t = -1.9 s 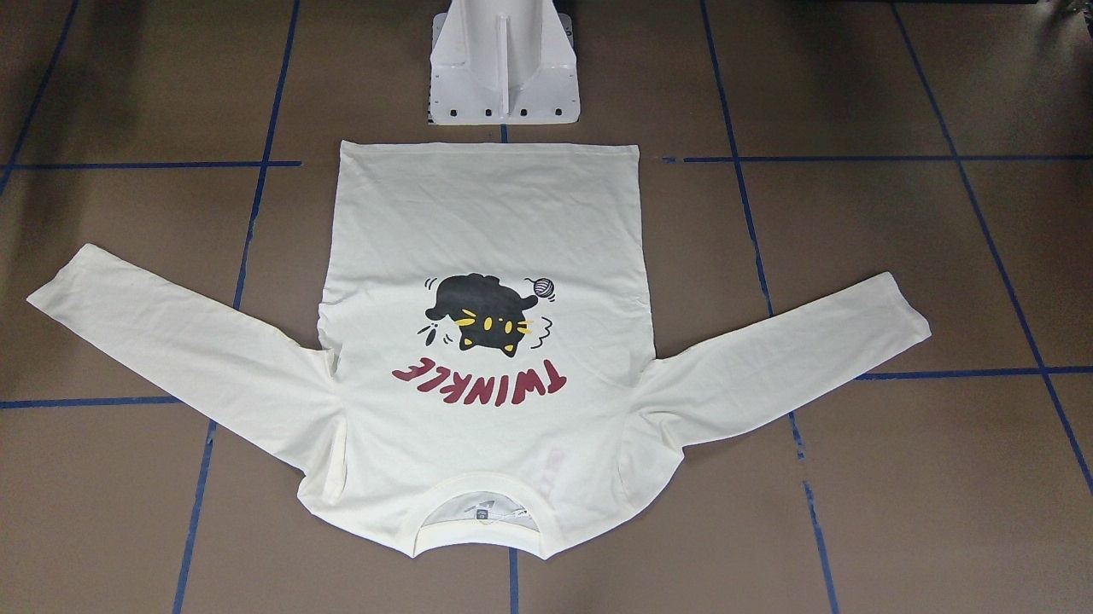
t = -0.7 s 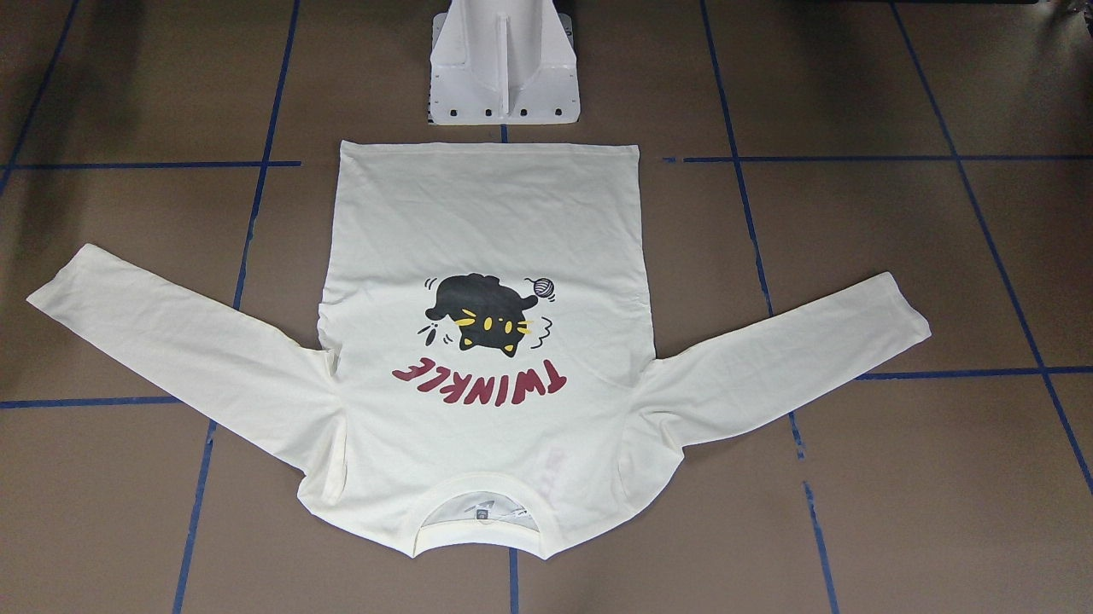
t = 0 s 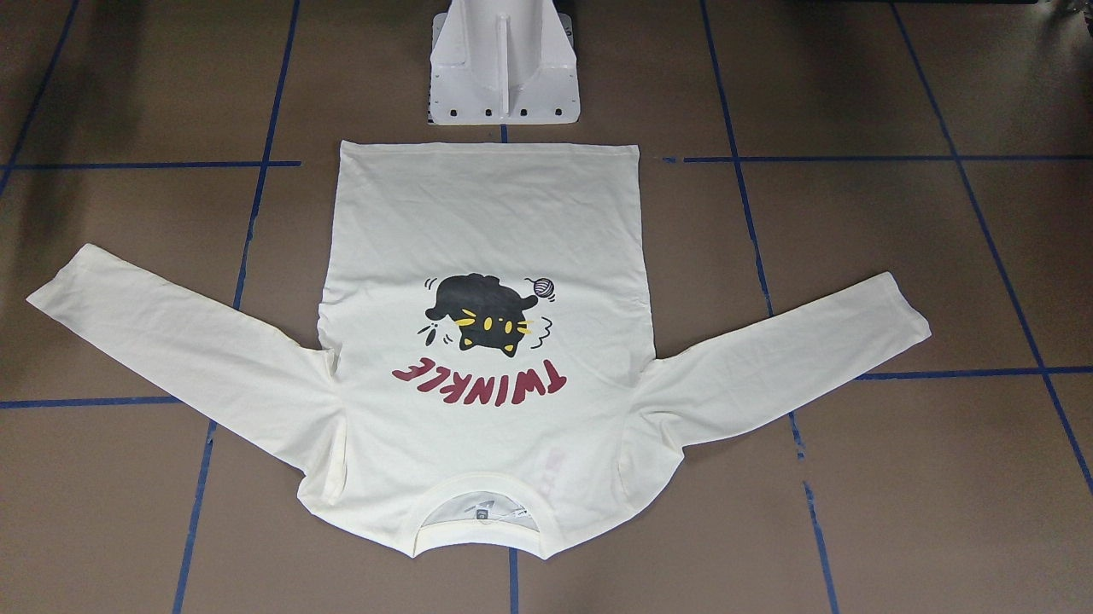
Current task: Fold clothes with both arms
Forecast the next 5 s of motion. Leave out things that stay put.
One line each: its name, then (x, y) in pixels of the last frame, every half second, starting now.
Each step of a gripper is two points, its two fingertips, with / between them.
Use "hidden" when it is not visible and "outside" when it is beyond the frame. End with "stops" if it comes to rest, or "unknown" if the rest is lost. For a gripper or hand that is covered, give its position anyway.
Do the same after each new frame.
robot's right gripper: outside (4, 269)/outside (24, 291)/outside (40, 305)/outside (56, 306)/(16, 303) (53, 300)/(21, 298) (51, 301)/(22, 298) (51, 301)/(24, 299) (41, 300)/(40, 300) (83, 291)/(82, 291) (275, 292)/(274, 292)

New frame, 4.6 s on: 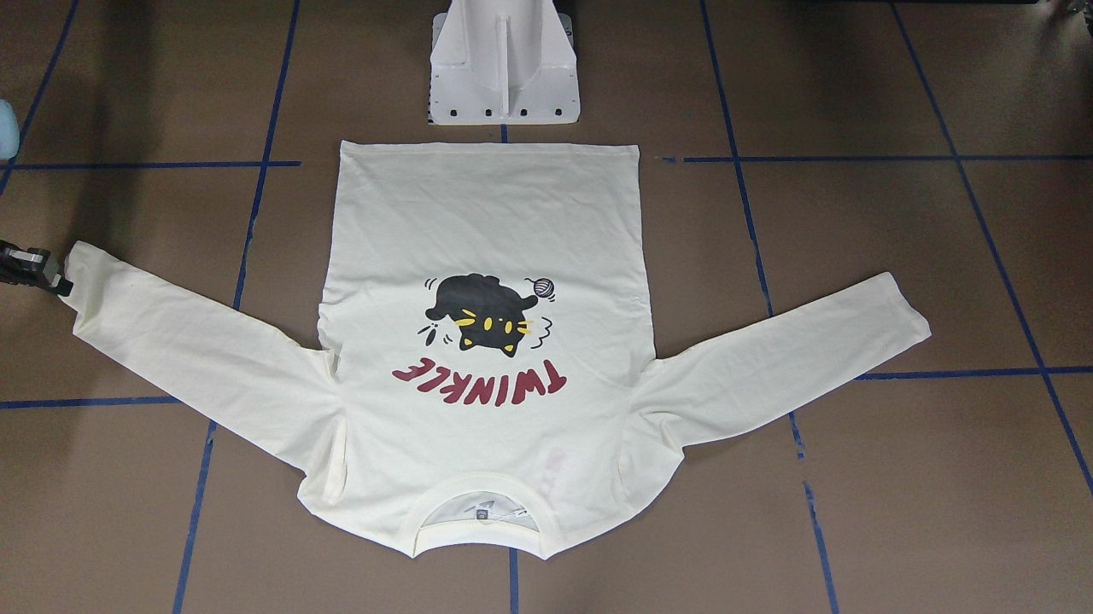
white long-sleeved shirt: (487, 350) (504, 350) (522, 350) (530, 350) stops
robot's left gripper: outside outside outside outside outside (1082, 209)/(1022, 189) (1001, 295)/(944, 291) (982, 334)/(928, 332) (947, 334)/(903, 331) (936, 332)/(901, 330) (907, 328)/(905, 327)
robot's right gripper: (98, 289)/(98, 289) (316, 292)/(315, 292) (558, 292)/(558, 292) (656, 291)/(655, 291) (676, 289)/(666, 290) (682, 298)/(631, 298) (530, 279)/(471, 275) (358, 250)/(302, 245) (325, 243)/(270, 239) stops

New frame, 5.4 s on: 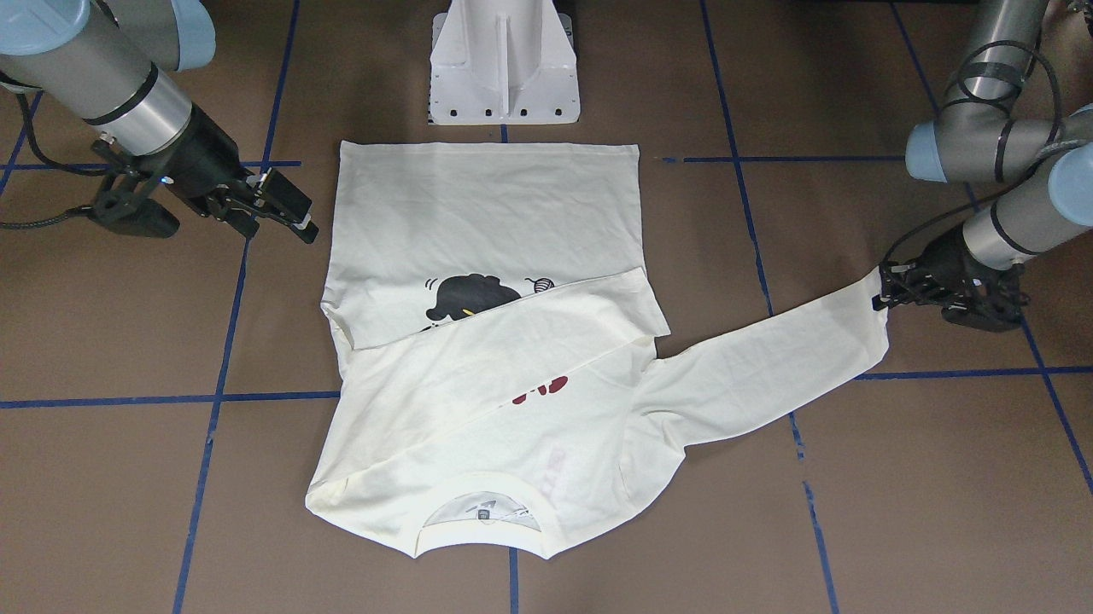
white long-sleeved shirt: (529, 350) (514, 349) (499, 348) (492, 348) stops
robot's left gripper: (870, 306)/(869, 305) (743, 296)/(741, 295) (491, 281)/(489, 281) (359, 306)/(357, 306) (344, 313)/(329, 311) (372, 294)/(321, 290) (543, 290)/(492, 278) (657, 293)/(605, 280) (669, 300)/(618, 287) stops
robot's right gripper: (304, 239)/(249, 235) (198, 240)/(141, 239) (125, 242)/(64, 244) (114, 242)/(52, 244) (113, 242)/(52, 243) (150, 237)/(89, 240) (267, 228)/(215, 220) (358, 188)/(318, 177) (369, 169)/(336, 158) (366, 162)/(333, 150) (362, 160)/(332, 149)

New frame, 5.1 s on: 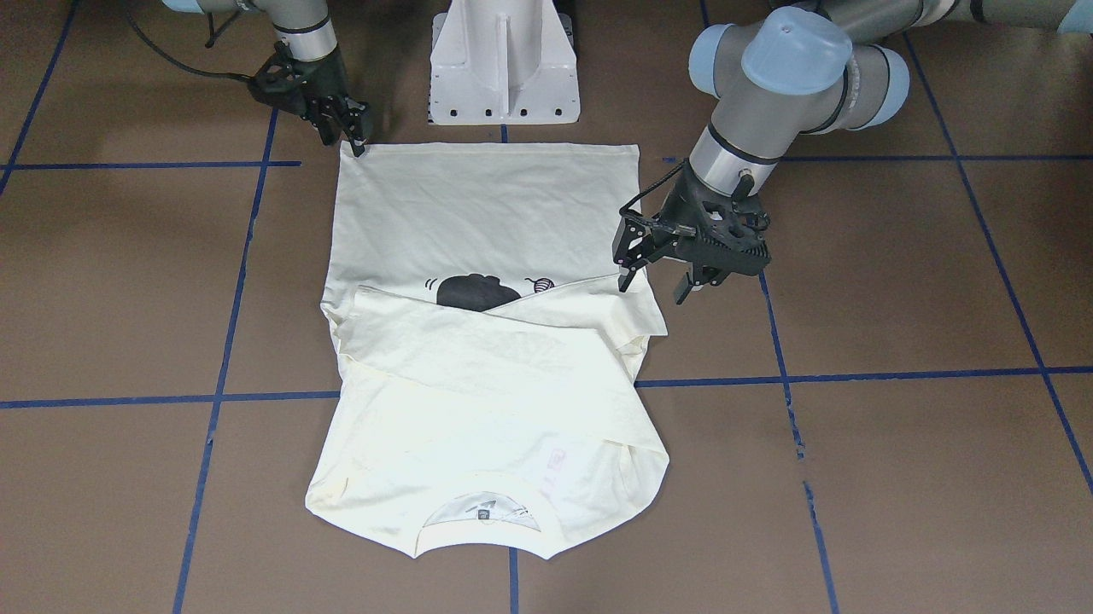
robot's left gripper: (673, 303)/(621, 291) (676, 305)/(624, 294) (676, 301)/(625, 292) (656, 221)/(618, 223) (646, 174)/(614, 180) (646, 160)/(614, 168) (642, 153)/(612, 162) (642, 153)/(615, 162) (642, 152)/(616, 160) (631, 155)/(627, 156) (623, 126)/(622, 126)
robot's right gripper: (361, 160)/(333, 149) (358, 157)/(339, 150) (352, 152)/(352, 152) (352, 151)/(351, 150) (350, 151)/(349, 151) (350, 152)/(349, 151) (350, 152)/(349, 151) (350, 152)/(349, 151) (350, 151)/(349, 151) (350, 151)/(349, 151) (349, 141)/(348, 141)

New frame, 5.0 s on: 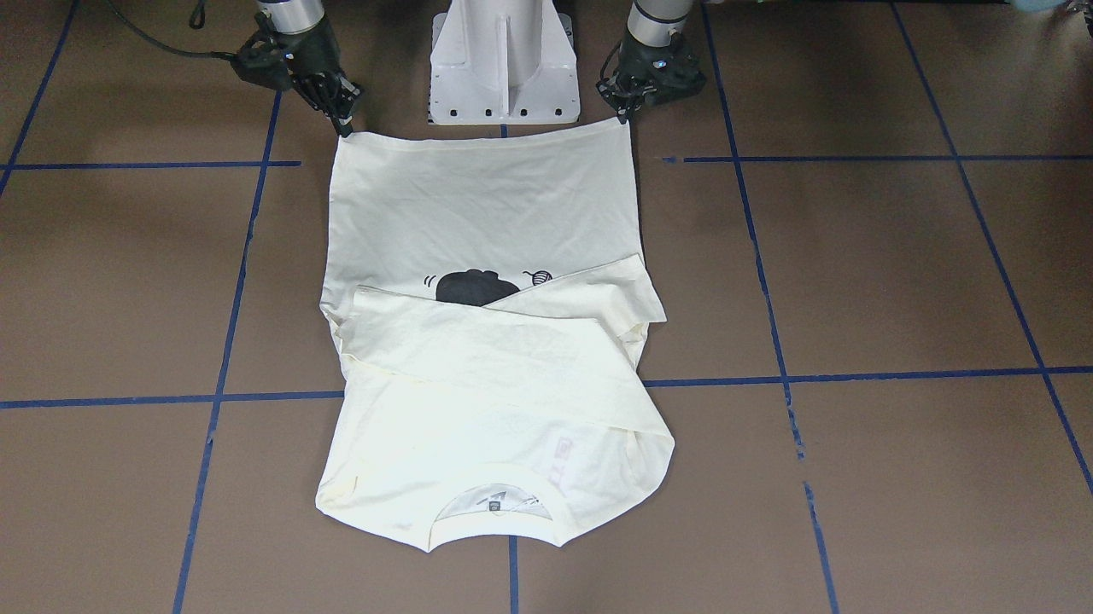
white long-sleeved shirt: (492, 334) (496, 310) (499, 318) (504, 347) (505, 364) (507, 379) (509, 391) stops
robot's left gripper: (623, 127)/(622, 127) (614, 79)/(613, 79) (619, 104)/(618, 104) (632, 190)/(631, 190) (675, 322)/(674, 322) (693, 407)/(692, 408) (700, 426)/(699, 427) (712, 426)/(694, 431) (714, 425)/(686, 432) (710, 422)/(682, 428) (707, 419)/(679, 425)
robot's right gripper: (349, 142)/(349, 142) (331, 108)/(331, 108) (331, 133)/(330, 133) (344, 206)/(343, 206) (329, 337)/(328, 337) (328, 429)/(327, 429) (328, 459)/(327, 458) (334, 473)/(327, 469) (367, 438)/(323, 421) (359, 332)/(313, 311) (354, 318)/(322, 298)

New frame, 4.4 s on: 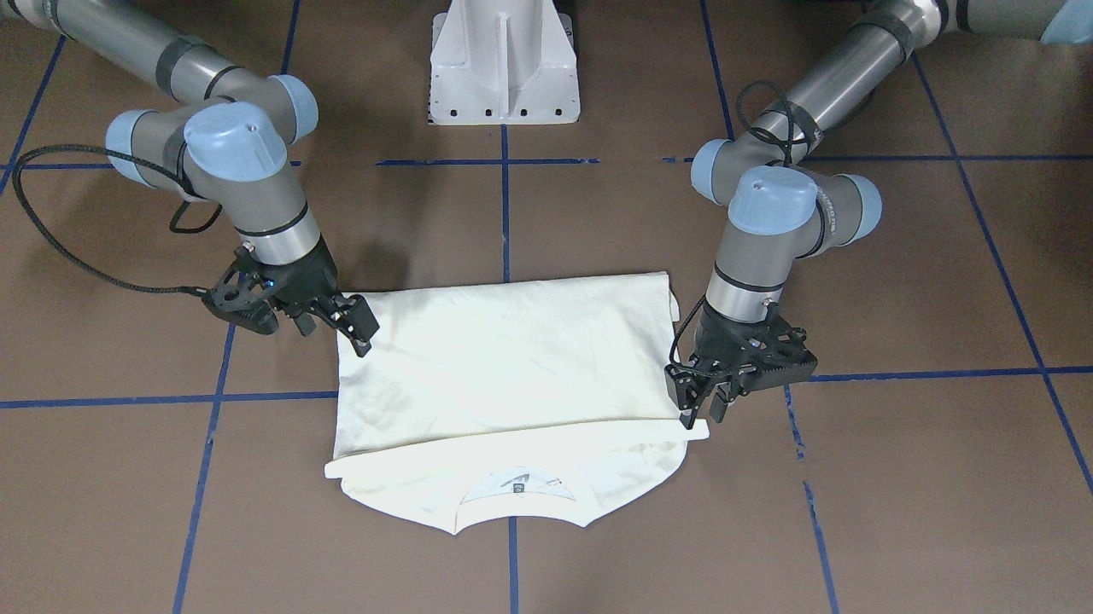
white long-sleeved shirt: (512, 396) (512, 396) (512, 396) (508, 392) (486, 375) (464, 358) (443, 312) (422, 266) (412, 244) stops
robot's left gripper: (711, 423)/(684, 429) (707, 420)/(679, 425) (706, 419)/(678, 424) (705, 418)/(676, 423) (700, 410)/(671, 415) (688, 377)/(655, 379) (644, 310)/(612, 310) (596, 253)/(568, 255) (589, 230)/(563, 235) (588, 223)/(563, 230) (587, 234)/(564, 240)
robot's right gripper: (360, 337)/(312, 317) (354, 319)/(321, 298) (352, 315)/(325, 297) (351, 307)/(337, 297) (338, 282)/(338, 282) (330, 176)/(329, 176) (352, 67)/(350, 66) (347, 106)/(313, 86) (314, 165)/(280, 137) (306, 184)/(272, 156) (303, 188)/(269, 159)

